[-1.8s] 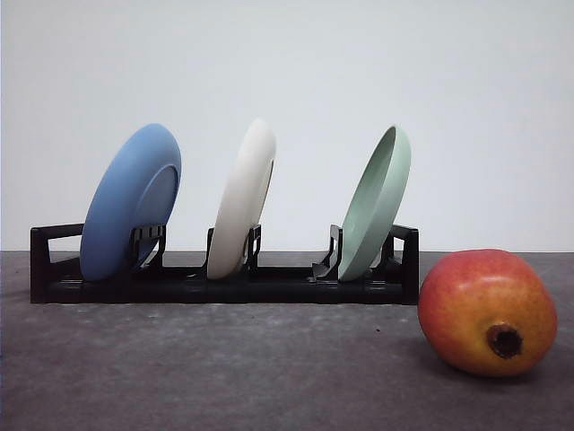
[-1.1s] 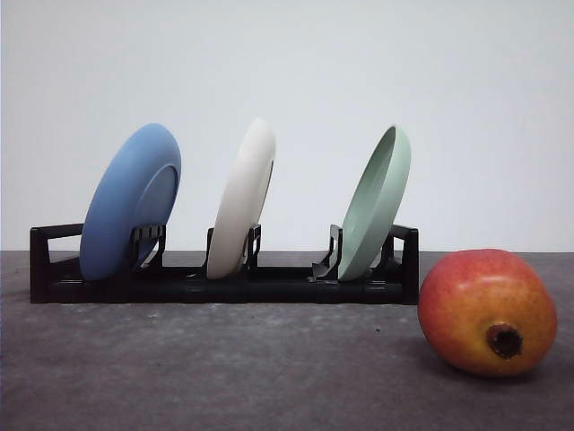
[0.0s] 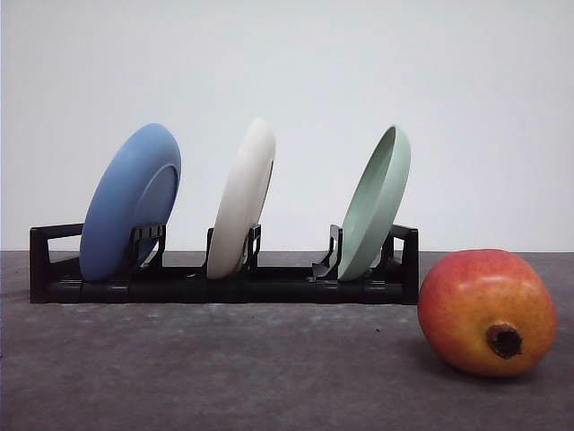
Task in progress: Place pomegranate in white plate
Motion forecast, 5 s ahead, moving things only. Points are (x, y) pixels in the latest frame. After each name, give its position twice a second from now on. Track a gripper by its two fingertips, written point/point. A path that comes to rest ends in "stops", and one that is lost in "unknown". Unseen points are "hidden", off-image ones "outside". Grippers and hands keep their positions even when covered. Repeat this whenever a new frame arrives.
white plate: (241, 198) (241, 198) (241, 198) (241, 198) (241, 198) (241, 198) (241, 198) (244, 186) (246, 172) (229, 150) (204, 122)
left gripper: outside outside outside outside outside (208, 75)/(264, 45) (234, 142)/(288, 122) (250, 131)/(286, 120) (264, 115)/(282, 114) (267, 94)/(280, 97) (266, 70)/(279, 75)

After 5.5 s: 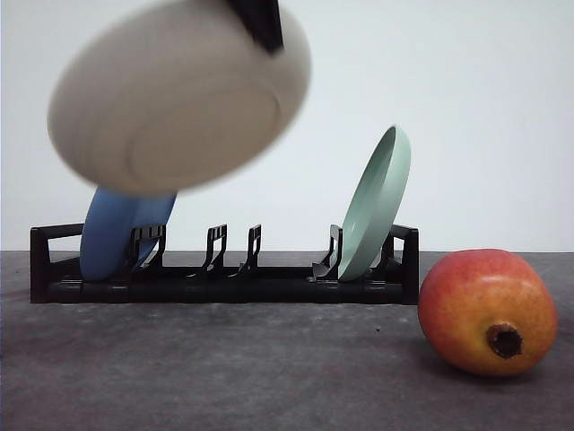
white plate: (179, 95) (199, 213) (215, 322) (213, 355) stops
red pomegranate: (487, 312) (487, 312) (487, 312) (487, 312) (487, 312) (487, 312) (487, 312) (487, 312) (457, 287) (380, 225) (297, 201)
left gripper: (265, 47)/(277, 54) (289, 200)/(297, 212) (312, 339)/(320, 355) (321, 368)/(340, 386) outside outside outside outside outside outside outside
right gripper: outside outside outside outside outside (490, 137)/(572, 180) (441, 215)/(557, 255) (414, 275)/(542, 309) (390, 287)/(518, 319) (320, 218)/(432, 256) (241, 191)/(344, 228)

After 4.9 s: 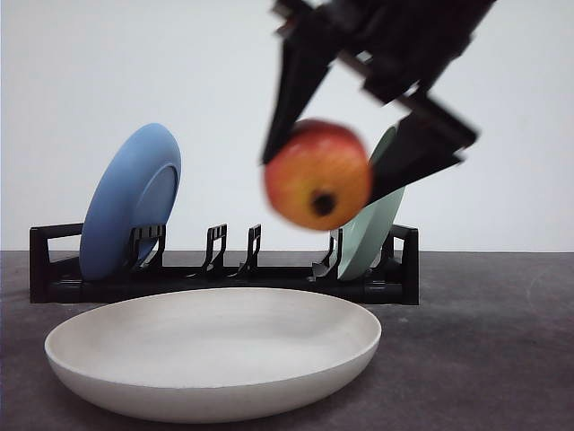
red pomegranate: (318, 175) (248, 270) (237, 301) (227, 301) (230, 301) (229, 302) (227, 302) (230, 302) stops
right gripper: (265, 163)/(363, 205) (188, 265)/(302, 291) (172, 286)/(292, 310) (161, 246)/(283, 277) outside outside outside outside outside outside outside

